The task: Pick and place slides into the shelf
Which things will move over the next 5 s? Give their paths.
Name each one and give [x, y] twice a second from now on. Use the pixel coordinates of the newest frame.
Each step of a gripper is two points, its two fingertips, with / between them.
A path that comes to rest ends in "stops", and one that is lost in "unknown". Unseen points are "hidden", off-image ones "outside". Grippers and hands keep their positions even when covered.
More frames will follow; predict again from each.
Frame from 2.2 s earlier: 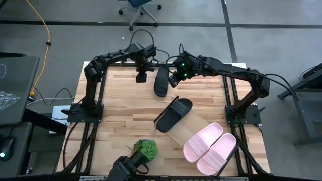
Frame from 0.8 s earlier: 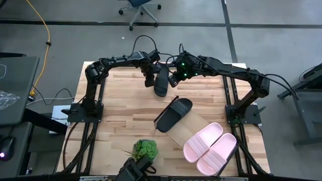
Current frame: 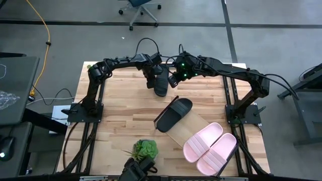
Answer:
robot's left gripper: [153, 81]/[153, 81] [157, 84]/[157, 84] [158, 83]/[158, 83] [160, 83]/[160, 83] [154, 88]/[154, 88] [153, 77]/[153, 77] [147, 69]/[147, 69] [145, 75]/[145, 75] [144, 81]/[144, 81] stops
robot's right gripper: [170, 78]/[170, 78] [170, 78]/[170, 78] [170, 78]/[170, 78] [170, 78]/[170, 78] [173, 75]/[173, 75] [176, 71]/[176, 71] [172, 73]/[173, 72] [169, 73]/[171, 72] [168, 75]/[169, 73] [169, 79]/[170, 78] [168, 79]/[170, 78]

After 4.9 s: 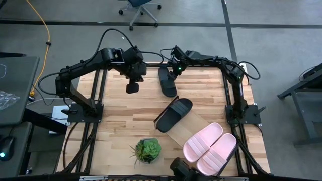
black slide sandal: [167, 81] [168, 83] [169, 84] [170, 83] [169, 75] [174, 72] [175, 82] [172, 85] [170, 81] [169, 84] [169, 83]
robot's left gripper: [142, 81]/[142, 81] [142, 81]/[142, 81] [142, 80]/[142, 80] [143, 79]/[143, 79] [148, 73]/[148, 73] [159, 65]/[159, 66] [163, 57]/[163, 62] [167, 61]/[167, 65] stops
robot's right gripper: [168, 79]/[170, 77] [171, 83]/[172, 82] [171, 85]/[172, 84] [170, 83]/[170, 83] [168, 75]/[168, 75] [177, 76]/[177, 76] [178, 88]/[178, 88] [176, 92]/[176, 92] [173, 89]/[173, 89] stops

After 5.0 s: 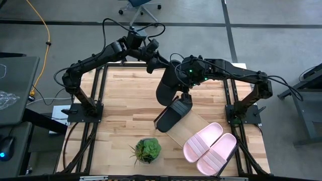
black slide sandal: [169, 83] [168, 82] [168, 81] [168, 81] [168, 81] [171, 75] [180, 59] [184, 50] [188, 42] [192, 38] [194, 40]
robot's left gripper: [168, 63]/[169, 67] [169, 65]/[169, 68] [169, 65]/[169, 68] [169, 65]/[169, 67] [169, 65]/[169, 66] [170, 62]/[170, 63] [176, 42]/[176, 43] [175, 27]/[175, 28] [175, 25]/[176, 26] [177, 27]/[177, 29] [180, 29]/[180, 30]
robot's right gripper: [172, 90]/[172, 90] [172, 90]/[172, 90] [171, 89]/[171, 89] [171, 89]/[171, 89] [171, 89]/[171, 89] [171, 75]/[172, 72] [194, 52]/[196, 50] [209, 59]/[209, 57] [208, 60]/[208, 56] stops

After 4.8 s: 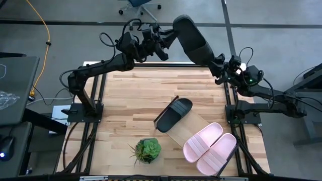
black slide sandal: [194, 40] [194, 40] [210, 36] [206, 56] [203, 76] [202, 88] [202, 99] [202, 109] [201, 113] [198, 118] [194, 122]
robot's left gripper: [179, 29]/[180, 30] [180, 29]/[180, 30] [180, 31]/[181, 36] [176, 37]/[174, 43] [172, 42]/[168, 49] [168, 49]/[163, 55] [166, 57]/[160, 64] stops
robot's right gripper: [206, 59]/[206, 55] [206, 58]/[206, 57] [217, 52]/[217, 51] [225, 60]/[225, 60] [222, 77]/[222, 77] [215, 87]/[215, 87] [217, 97]/[217, 97] [217, 101]/[217, 101] [215, 103]/[215, 103] [211, 106]/[211, 105] [204, 109]/[204, 109]

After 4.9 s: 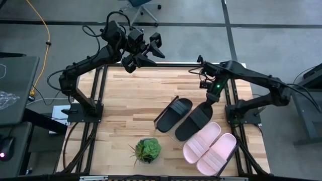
black slide sandal: [194, 122] [192, 123] [190, 124] [189, 125] [190, 124] [190, 124] [190, 124] [190, 124] [189, 126] stops
robot's left gripper: [164, 57]/[157, 64] [164, 58]/[157, 65] [163, 59]/[156, 66] [163, 60]/[156, 67] [163, 60]/[156, 67] [163, 60]/[155, 67] [163, 60]/[155, 67] [163, 60]/[155, 67] [163, 60]/[156, 67] [163, 58]/[156, 65] [158, 39]/[157, 42]
robot's right gripper: [206, 108]/[206, 108] [201, 112]/[201, 112] [200, 111]/[200, 111] [200, 111]/[200, 110] [201, 111]/[201, 110] [200, 111]/[202, 108] [204, 109]/[205, 105] [203, 105]/[205, 102] [202, 109]/[204, 105] [202, 100]/[204, 96] [202, 73]/[202, 71]

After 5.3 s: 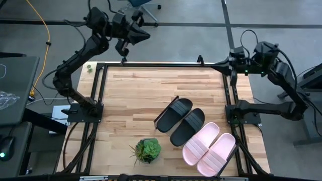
robot's left gripper: [151, 36]/[151, 37] [142, 53]/[142, 53] [149, 75]/[149, 75] [138, 82]/[138, 82] [134, 89]/[134, 89] [128, 93]/[128, 93] [126, 100]/[126, 100] [124, 103]/[124, 103] [124, 108]/[124, 108] [124, 108]/[124, 108] [124, 95]/[124, 95]
robot's right gripper: [210, 67]/[210, 67] [206, 70]/[206, 70] [215, 77]/[215, 77] [215, 84]/[215, 84] [215, 85]/[215, 85] [214, 83]/[214, 83] [211, 80]/[211, 80] [208, 85]/[208, 85] [200, 96]/[200, 96] [199, 102]/[199, 102] [199, 102]/[199, 102]

